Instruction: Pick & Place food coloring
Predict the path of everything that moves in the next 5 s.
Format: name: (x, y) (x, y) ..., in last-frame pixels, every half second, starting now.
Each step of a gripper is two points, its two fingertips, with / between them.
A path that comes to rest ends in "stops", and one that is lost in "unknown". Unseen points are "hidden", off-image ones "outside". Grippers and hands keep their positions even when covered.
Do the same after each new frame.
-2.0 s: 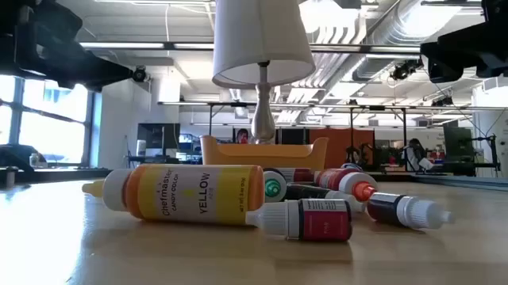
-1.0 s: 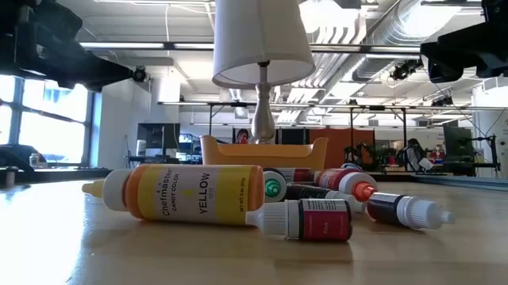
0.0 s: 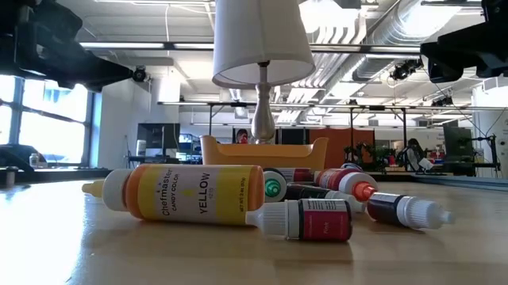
robot's left gripper: (131, 76)/(128, 75) (131, 76)/(128, 75) (131, 76)/(128, 75) (131, 76)/(128, 75) (131, 76)/(128, 75) (131, 76)/(128, 75) (131, 76)/(128, 75) (131, 76)/(128, 75) (131, 76)/(128, 75) (131, 76)/(128, 75) (116, 67)/(109, 61)
robot's right gripper: (437, 43)/(422, 49) (437, 43)/(422, 49) (437, 43)/(422, 49) (437, 43)/(422, 49) (437, 43)/(422, 49) (437, 43)/(422, 49) (437, 43)/(422, 49) (437, 43)/(422, 49) (437, 43)/(422, 49) (437, 43)/(422, 49) (454, 6)/(434, 15)

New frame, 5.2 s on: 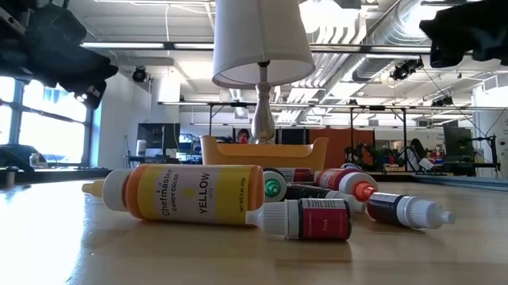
yellow food coloring bottle: hidden hidden hidden hidden hidden hidden hidden hidden (195, 162) (240, 74) (254, 79)
robot's left gripper: (115, 74)/(108, 68) (120, 61)/(115, 52) (147, 11)/outside (153, 99)/(156, 85) (142, 161)/(150, 148) (161, 166)/(169, 157) (166, 183)/(175, 175) (169, 200)/(173, 199) (168, 170)/(171, 168) (218, 83)/(218, 81) (234, 87)/(235, 85)
robot's right gripper: (431, 19)/(418, 26) outside/(420, 0) (405, 7)/(397, 16) (362, 41)/(358, 46) (356, 50)/(354, 52) (355, 47)/(353, 47) (354, 46)/(353, 46) (355, 47)/(353, 47) (355, 48)/(353, 48) (346, 23)/(342, 27) (275, 58)/(278, 59)

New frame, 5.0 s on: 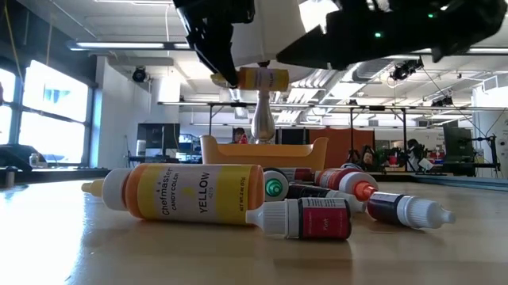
yellow food coloring bottle: (254, 79) (254, 89) (254, 98) (239, 115) (223, 132) (222, 147) (224, 154) (229, 154) (233, 153) stops
robot's left gripper: (234, 87)/(235, 85) (233, 88)/(234, 86) (244, 82)/(245, 80) (233, 94)/(236, 93) (216, 117)/(220, 116) (216, 133)/(220, 133) (214, 134)/(219, 136) (218, 118)/(224, 119) (181, 89)/(181, 86) (149, 52)/(126, 39) (139, 96)/(111, 78)
robot's right gripper: (275, 58)/(278, 59) (262, 90)/(266, 88) (259, 95)/(262, 94) (280, 70)/(284, 68) (303, 25)/(306, 27) (306, 38)/(309, 40) (308, 42)/(309, 44) (308, 42)/(309, 45) (312, 44)/(310, 50) (299, 69)/(297, 73) (290, 13)/(287, 23)

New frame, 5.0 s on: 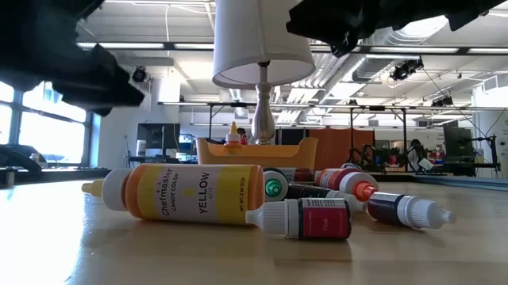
yellow food coloring bottle: (181, 193) (181, 193) (181, 193) (181, 193) (184, 193) (190, 135) (215, 94) (244, 95) (246, 109) (229, 126) (219, 140)
robot's left gripper: (139, 96)/(111, 78) (160, 151)/(138, 147) (144, 178)/(116, 175) (145, 194)/(118, 194) (142, 198)/(120, 199) (148, 128)/(132, 120) (204, 84)/(200, 78) (225, 83)/(223, 80) (242, 82)/(241, 80) (223, 106)/(223, 107) (213, 121)/(213, 121)
robot's right gripper: (290, 13)/(287, 23) (290, 4)/(286, 13) (290, 3)/(286, 11) (290, 3)/(286, 11) (290, 2)/(286, 10) (290, 2)/(286, 10) (271, 37)/(270, 42) (259, 86)/(260, 89) (263, 105)/(265, 107) stops

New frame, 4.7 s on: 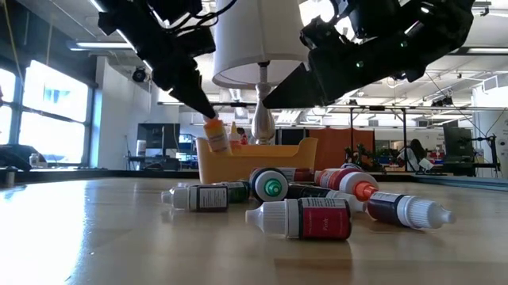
yellow food coloring bottle: (217, 136) (220, 142) (223, 149) (225, 154) (228, 154) stops
robot's left gripper: (214, 114)/(214, 115) (211, 128)/(211, 127) (219, 137)/(219, 137) (223, 136)/(223, 136) (218, 118)/(219, 115) (191, 77)/(185, 69) (154, 73)/(140, 68) (158, 69)/(146, 66) (161, 67)/(152, 65) (160, 68)/(151, 65) (167, 61)/(164, 59)
robot's right gripper: (263, 104)/(265, 105) (263, 104)/(264, 105) (267, 114)/(268, 115) (268, 116)/(269, 118) (268, 114)/(268, 116) (270, 108)/(268, 112) (274, 102)/(270, 106) (274, 93)/(269, 97) (266, 50)/(262, 48) (318, 61)/(298, 69) (371, 98)/(338, 98)

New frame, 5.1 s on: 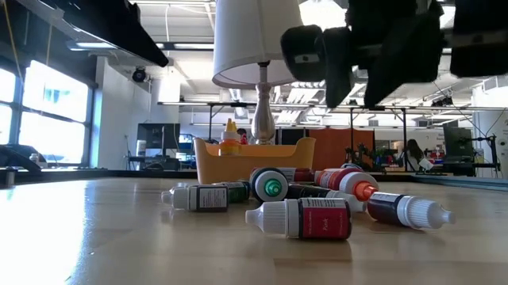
orange-tipped food coloring bottle: (345, 184) (347, 181) (366, 183) (359, 184) (351, 184) (352, 184) (352, 184) (352, 184) (351, 184) (346, 183) (305, 110)
robot's right gripper: (365, 109)/(332, 108) (379, 186)/(345, 178) (392, 206)/(361, 197) (381, 206)/(354, 198) (355, 190)/(328, 182) (345, 177)/(318, 172) (340, 166)/(297, 157) (408, 200)/(351, 189) (376, 205)/(339, 194) (357, 201)/(331, 194) (298, 137)/(282, 130)

